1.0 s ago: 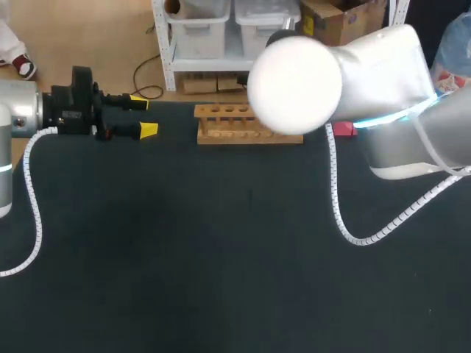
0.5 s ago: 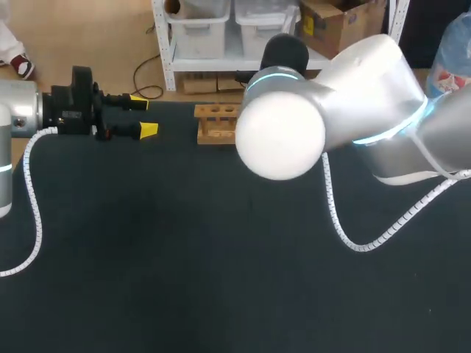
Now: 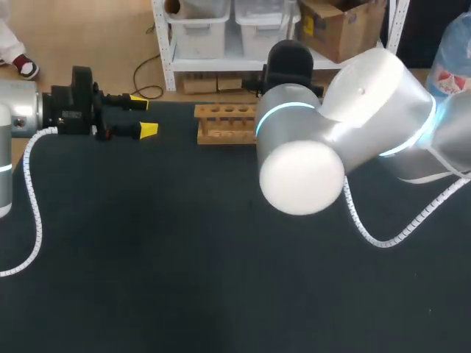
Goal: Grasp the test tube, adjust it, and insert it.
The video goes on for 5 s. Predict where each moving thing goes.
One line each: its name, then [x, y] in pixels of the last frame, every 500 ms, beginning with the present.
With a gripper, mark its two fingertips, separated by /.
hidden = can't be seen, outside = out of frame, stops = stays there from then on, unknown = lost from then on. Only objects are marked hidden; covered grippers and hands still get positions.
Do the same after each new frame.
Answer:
clear glass test tube: [283, 41] [285, 51] [282, 55] [279, 58] [276, 63] [277, 65] [274, 68] [274, 74] [273, 81] [272, 87] [272, 93]
robot's right gripper: [275, 67]/[285, 68] [279, 70]/[289, 70] [277, 71]/[287, 70] [275, 71]/[284, 70] [271, 73]/[280, 73] [272, 75]/[281, 75] [269, 78]/[278, 78] [268, 86]/[277, 86] [267, 96]/[276, 95] [267, 103]/[276, 102] [263, 102]/[280, 101]

